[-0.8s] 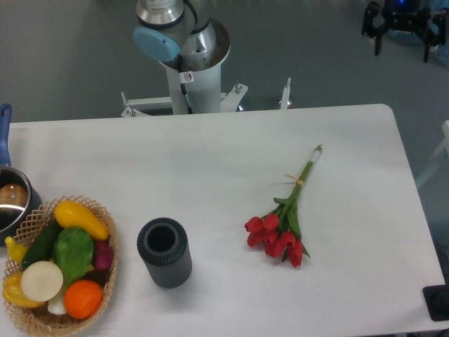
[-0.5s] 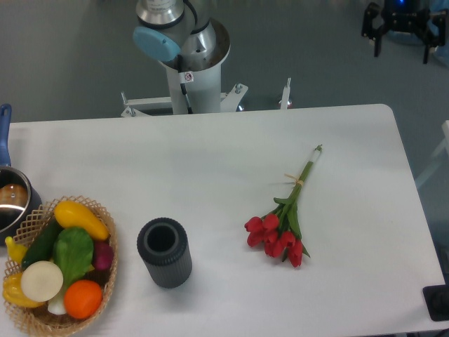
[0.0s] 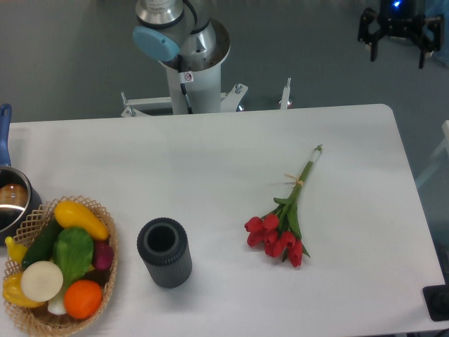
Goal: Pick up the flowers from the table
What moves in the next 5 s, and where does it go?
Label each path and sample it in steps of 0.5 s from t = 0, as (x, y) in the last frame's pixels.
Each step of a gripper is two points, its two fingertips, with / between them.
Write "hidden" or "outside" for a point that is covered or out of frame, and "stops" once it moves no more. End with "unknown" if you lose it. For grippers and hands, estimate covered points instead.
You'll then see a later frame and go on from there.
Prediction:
gripper: (419, 66)/(374, 60) (406, 78)/(362, 74) (375, 98)/(336, 90) (346, 142)/(312, 126) (332, 163)/(300, 145) (329, 176)/(297, 159) (327, 191)/(295, 176) (320, 196)/(288, 180) (307, 198)/(285, 186) (306, 199)/(287, 189) (303, 198)/(294, 193)

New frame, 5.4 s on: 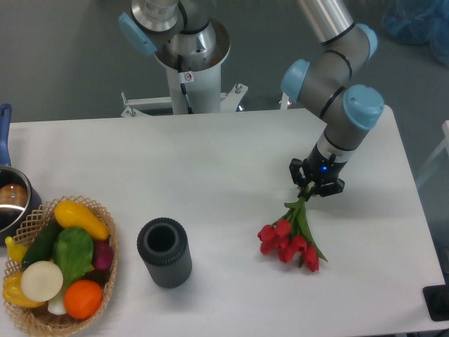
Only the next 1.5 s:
bouquet of red tulips: (296, 218) (334, 222) (372, 227) (401, 230)
gripper: (304, 197)/(300, 195) (327, 199)/(322, 197) (364, 205)/(358, 204) (396, 191)/(390, 191)

